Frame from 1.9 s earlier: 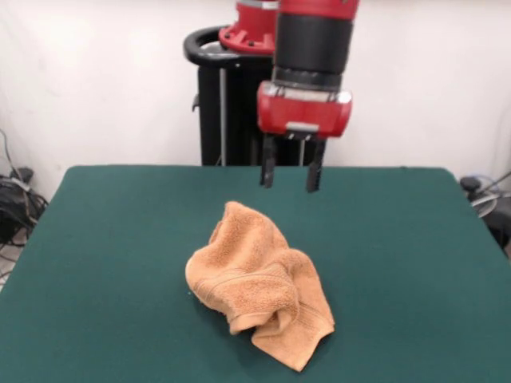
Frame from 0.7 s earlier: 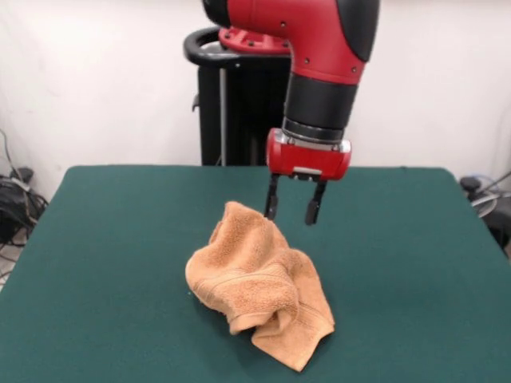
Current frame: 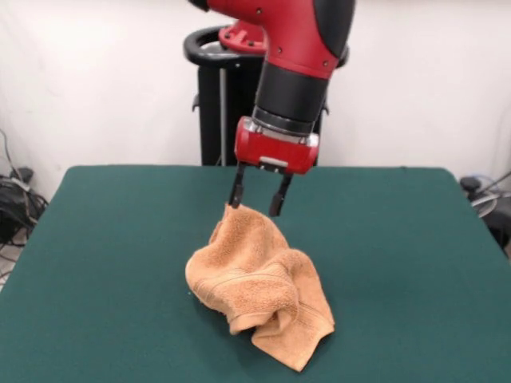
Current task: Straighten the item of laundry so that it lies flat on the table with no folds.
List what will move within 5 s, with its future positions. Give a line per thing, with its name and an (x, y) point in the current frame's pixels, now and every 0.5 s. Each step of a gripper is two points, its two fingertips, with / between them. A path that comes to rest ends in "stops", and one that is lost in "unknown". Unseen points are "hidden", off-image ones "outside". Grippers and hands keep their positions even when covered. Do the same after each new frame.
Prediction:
orange towel: (260, 283) (259, 285) (259, 285) (262, 284) (273, 272) (302, 236) (351, 192) (404, 170) (410, 179) (363, 204) (303, 234)
gripper: (271, 211)/(244, 205) (241, 234)/(216, 228) (242, 244)/(217, 241) (240, 244)/(239, 244) (260, 223)/(260, 222) (297, 184)/(296, 184) (357, 132)/(356, 132) (430, 118)/(429, 118) (445, 122)/(444, 122) (363, 151)/(363, 151) (264, 197)/(264, 197)

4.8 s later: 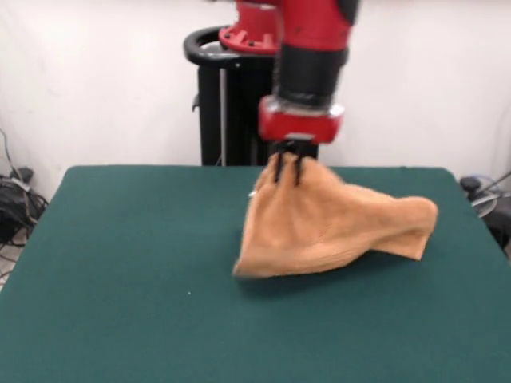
orange towel: (323, 221) (293, 241) (294, 241) (301, 238) stops
gripper: (305, 174)/(304, 174) (236, 223)/(235, 223) (240, 243)/(239, 243) (256, 242)/(246, 243) (295, 208)/(271, 209) (338, 189)/(311, 189) (347, 219)/(320, 217) (315, 234)/(290, 229) (292, 242)/(267, 237) (253, 245)/(228, 239) (256, 253)/(232, 249)

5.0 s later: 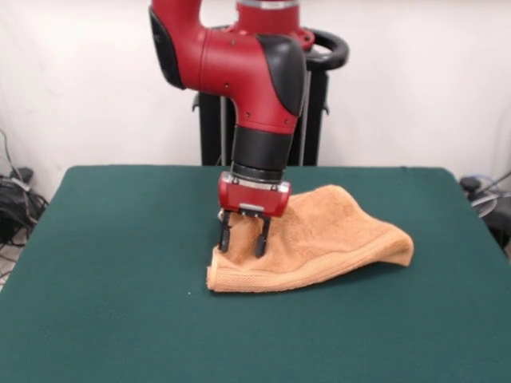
gripper: (256, 253)/(232, 249) (267, 258)/(242, 255) (264, 256)/(238, 252) (263, 243)/(235, 239) (298, 253)/(268, 250) (292, 262)/(262, 258) (279, 265)/(251, 261) (264, 263)/(238, 258) (253, 282)/(227, 278) (241, 285)/(237, 285) (235, 272)/(235, 272)

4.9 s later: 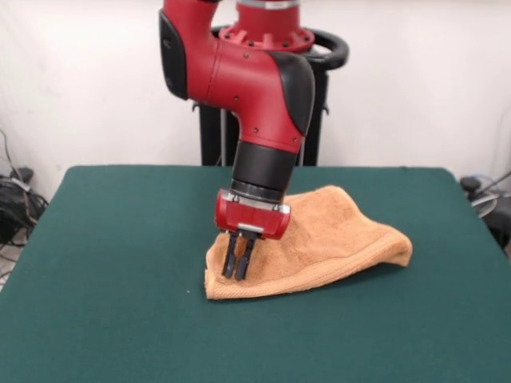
gripper: (237, 277)/(237, 277) (225, 271)/(225, 271) (201, 278)/(175, 272) (208, 287)/(182, 284) (222, 289)/(194, 287) (239, 286)/(210, 284) (234, 276)/(203, 273) (245, 283)/(215, 281) (254, 294)/(226, 293) (257, 306)/(230, 307) (255, 308)/(249, 308)

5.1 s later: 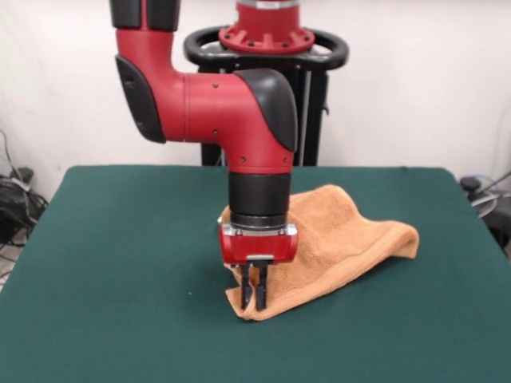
orange towel: (308, 247) (310, 247) (314, 252) (317, 267) (307, 275) (292, 277) (286, 278) (294, 275) (308, 259) (297, 240) (296, 240)
gripper: (256, 308)/(241, 308) (268, 302)/(268, 302) (264, 302)/(264, 302) (296, 279)/(296, 279) (272, 268)/(272, 268) (219, 286)/(219, 286) (206, 299)/(206, 299) (213, 296)/(213, 296) (229, 278)/(229, 278) (231, 238)/(231, 238) (224, 230)/(224, 230)

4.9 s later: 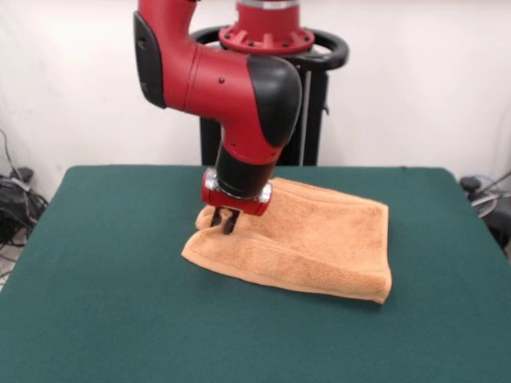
orange towel: (295, 240) (296, 240) (296, 240) (296, 240) (295, 243) (294, 244) (291, 247) (288, 249) (286, 250) (282, 254) (281, 255)
gripper: (224, 230)/(223, 230) (229, 225)/(206, 220) (258, 190)/(234, 185) (272, 236)/(246, 230) (272, 259)/(247, 252) (270, 250)/(246, 242) (260, 259)/(236, 251) (252, 285)/(228, 277) (252, 285)/(227, 278) (269, 312)/(242, 300) (318, 295)/(288, 277)

